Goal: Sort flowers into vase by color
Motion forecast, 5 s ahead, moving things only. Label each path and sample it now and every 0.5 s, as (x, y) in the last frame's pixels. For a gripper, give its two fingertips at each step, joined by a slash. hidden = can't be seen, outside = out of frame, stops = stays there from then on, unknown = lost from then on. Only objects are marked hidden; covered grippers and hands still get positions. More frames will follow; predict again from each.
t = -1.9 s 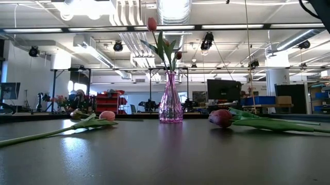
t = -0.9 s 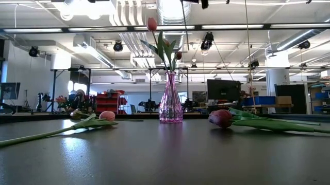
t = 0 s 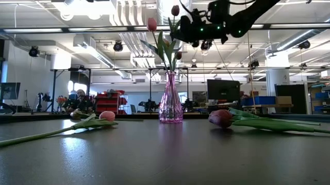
dark purple tulip: (173, 40) (170, 49) (170, 53) (173, 57) (180, 54) (183, 51) (180, 58) (178, 63) stops
robot's left gripper: outside outside outside outside (117, 22)/(118, 18) (117, 21)/(117, 21) (116, 34)/(118, 31) (115, 37)/(119, 31) (114, 59)/(117, 55) (91, 93)/(96, 91) (88, 114)/(97, 111)
robot's right gripper: (172, 35)/(172, 35) (168, 44)/(168, 44) (167, 47)/(169, 48) (172, 46)/(175, 50) (194, 25)/(197, 27) (183, 39)/(185, 40) (172, 50)/(176, 53) (175, 32)/(180, 37) (200, 12)/(201, 14) outside outside

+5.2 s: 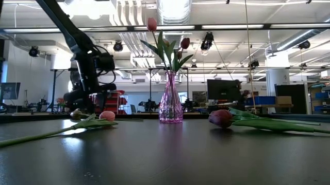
peach pink tulip: (96, 117) (96, 117) (96, 117) (106, 98) (116, 80) (131, 49) (153, 9) (159, 10) (164, 12) (169, 15) (172, 19)
robot's left gripper: (92, 114)/(100, 111) (91, 110)/(100, 110) (88, 114)/(97, 114) (90, 119)/(96, 118) (101, 105)/(101, 105) (128, 35)/(128, 35) (153, 0)/(153, 0) (158, 0)/(158, 0) (163, 2)/(163, 2) (171, 6)/(171, 6) (174, 11)/(174, 11)

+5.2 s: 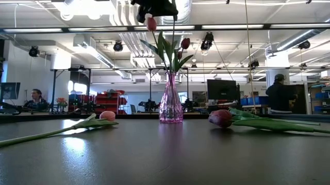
peach pink tulip: (174, 21) (174, 24) (173, 35) (169, 43) (168, 47) stops
dark purple tulip: (254, 117) (254, 117) (254, 117) (254, 117) (254, 117) (254, 117) (254, 117) (254, 117) (245, 102) (230, 77) (212, 27)
robot's left gripper: (177, 14)/(177, 14) (177, 19)/(178, 18) (170, 21)/(175, 18) (161, 22)/(165, 19) (148, 28)/(153, 24) (138, 22)/(139, 20) (123, 23)/(123, 23) (121, 23)/(121, 23) (119, 26)/(119, 26) (118, 26)/(118, 26) (117, 20)/(117, 20)
robot's right gripper: outside outside outside outside outside (219, 10)/(220, 10) (229, 47)/(229, 47) (243, 92)/(248, 94) (239, 116)/(246, 118) (234, 106)/(234, 106) (210, 23)/(210, 23)

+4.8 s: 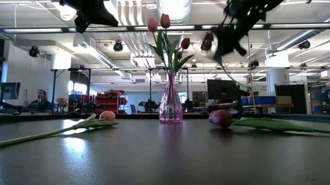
dark purple tulip: (221, 62) (207, 23) (193, 14) (180, 21) (169, 41) (170, 47) (170, 51) (171, 54) (171, 59) stops
robot's left gripper: (118, 25)/(118, 25) (116, 12)/(116, 12) (116, 12)/(116, 12) (115, 13)/(115, 13) (115, 14)/(115, 14) (115, 14)/(115, 14) (115, 14)/(115, 14) (114, 16)/(114, 16) (114, 17)/(114, 17) (112, 21)/(112, 21) (103, 36)/(103, 36)
robot's right gripper: (214, 59)/(214, 59) (210, 8)/(210, 8) (200, 0)/(200, 0) (174, 7)/(174, 7) (166, 31)/(166, 31) (165, 39)/(166, 39) (165, 38)/(167, 40) (169, 35)/(171, 37) (170, 37)/(174, 42) (172, 30)/(176, 34) (182, 15)/(184, 18)

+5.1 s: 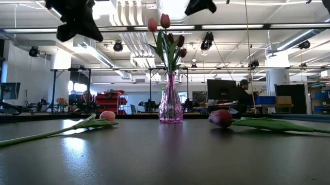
light pink tulip: (72, 127) (72, 127) (72, 127) (72, 127) (72, 127) (73, 128) (90, 103) (114, 62) (120, 26) (125, 5) (128, 5)
robot's left gripper: (102, 40)/(102, 40) (93, 68)/(93, 68) (89, 76)/(89, 76) (82, 93)/(88, 92) (64, 116)/(82, 116) (80, 127)/(91, 125) (90, 124)/(91, 124) (132, 35)/(132, 35) outside outside outside
robot's right gripper: (186, 14)/(187, 15) (196, 8)/(196, 8) (212, 32)/(212, 32) (221, 22)/(221, 22) (221, 21)/(221, 21) (221, 21)/(221, 21) (222, 19)/(222, 19) (217, 3)/(217, 4) outside outside outside

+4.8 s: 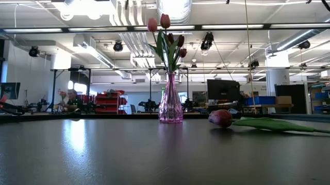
light pink tulip: (127, 4) (130, 6) hidden hidden (179, 8) (177, 10) (175, 11) (173, 14) (172, 23) (171, 31) (176, 39)
robot's left gripper: outside outside outside outside outside outside outside outside outside (115, 3)/outside (103, 8)/(104, 4)
robot's right gripper: outside outside outside outside outside outside outside outside (164, 16)/(164, 16) (163, 12)/(167, 17) (169, 2)/(175, 10)

